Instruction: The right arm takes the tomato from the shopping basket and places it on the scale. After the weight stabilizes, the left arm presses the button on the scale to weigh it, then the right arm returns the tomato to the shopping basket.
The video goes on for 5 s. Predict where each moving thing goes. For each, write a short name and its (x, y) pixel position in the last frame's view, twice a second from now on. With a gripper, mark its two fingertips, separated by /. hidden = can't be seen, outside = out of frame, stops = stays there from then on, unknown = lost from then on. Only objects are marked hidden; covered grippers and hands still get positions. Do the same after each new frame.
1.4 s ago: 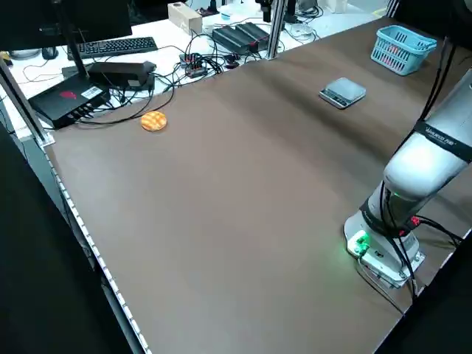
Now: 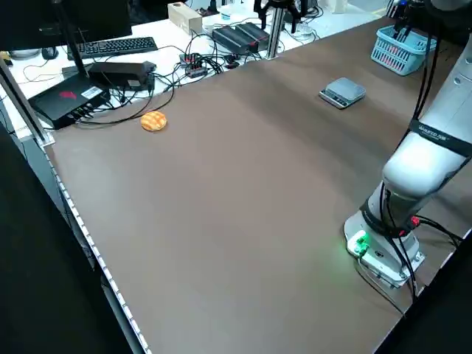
red tomato: (398, 49) (398, 49) (398, 49) (398, 48) (393, 43) (387, 37) (381, 36) (371, 50) (361, 64) (357, 72) (356, 76)
left gripper: (263, 29)/(294, 32) (266, 31)/(293, 35) (268, 32)/(293, 37) (271, 34)/(293, 40) (279, 34)/(300, 40) (288, 33)/(306, 39) (296, 36)/(311, 42) (304, 48)/(314, 51) (312, 60)/(317, 60) (318, 69)/(320, 68) (322, 76)/(324, 74)
right gripper: (393, 39)/(403, 42) (394, 42)/(403, 45) (394, 45)/(402, 48) (394, 47)/(402, 50) (390, 40)/(396, 44) (385, 33)/(390, 37) (380, 32)/(383, 36) (370, 46)/(373, 50) (361, 60)/(364, 64) (357, 68)/(359, 72) (357, 71)/(359, 75)

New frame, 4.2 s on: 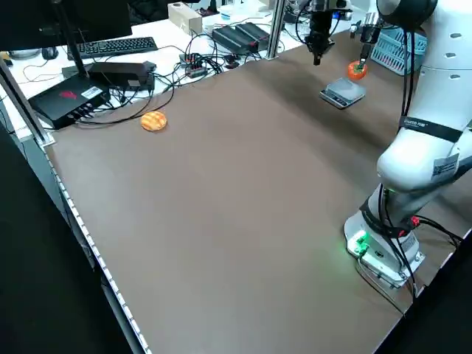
red tomato: (357, 70) (356, 74) (356, 77) (356, 77) (358, 79) (360, 81) (359, 82) (357, 84) stops
left gripper: (316, 64)/(318, 63) (319, 71)/(322, 70) (323, 79)/(325, 77) (331, 81)/(334, 80) (337, 86)/(339, 84) (340, 93)/(342, 92) (339, 95)/(341, 94) (338, 97)/(340, 95) stops
right gripper: (358, 66)/(360, 70) (357, 69)/(359, 73) (357, 73)/(359, 76) (357, 73)/(358, 77) (356, 73)/(358, 77) (356, 73)/(358, 77) (355, 74)/(357, 79) stops

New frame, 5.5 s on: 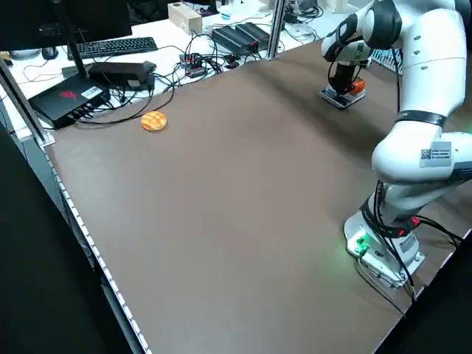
left gripper: (337, 99)/(339, 97) (337, 99)/(339, 97) (337, 99)/(339, 97) (337, 98)/(339, 97) (336, 98)/(339, 97) (318, 75)/(323, 76) (300, 52)/(307, 55) (264, 48)/(286, 52) (253, 42)/(280, 45) (250, 35)/(277, 36) (246, 27)/(274, 27)

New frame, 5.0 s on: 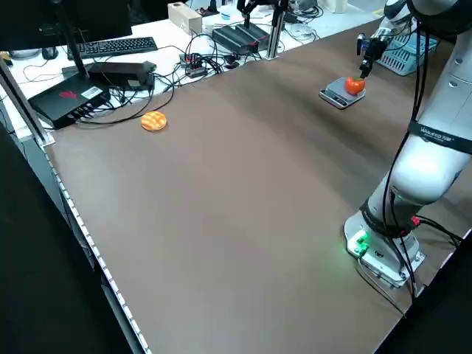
red tomato: (355, 86) (355, 86) (355, 86) (355, 86) (355, 86) (357, 69) (358, 52) (379, 30) (393, 18) (399, 20) (402, 24)
left gripper: (246, 27)/(274, 27) (248, 25)/(274, 24) (249, 22)/(274, 21) (249, 24)/(273, 21) (248, 27)/(271, 22) (248, 27)/(271, 22) (248, 27)/(271, 23) (254, 25)/(276, 20) (261, 23)/(282, 17) (268, 20)/(290, 15) (274, 18)/(295, 13)
right gripper: (360, 75)/(363, 79) (358, 77)/(363, 81) (356, 79)/(363, 84) (355, 80)/(362, 84) (355, 80)/(361, 85) (357, 64)/(363, 68) (358, 47)/(365, 51) (377, 26)/(382, 31) (390, 15)/(394, 19) (395, 16)/(399, 21) (398, 21)/(403, 25)

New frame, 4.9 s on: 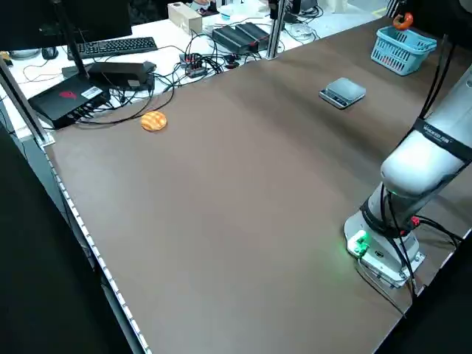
red tomato: (403, 21) (402, 32) (401, 41) (400, 45) stops
right gripper: (398, 18)/(403, 22) (397, 29)/(405, 32) (396, 38)/(406, 40) (395, 42)/(405, 45) (395, 44)/(406, 47) (394, 42)/(407, 45) (393, 41)/(408, 44) outside outside outside outside

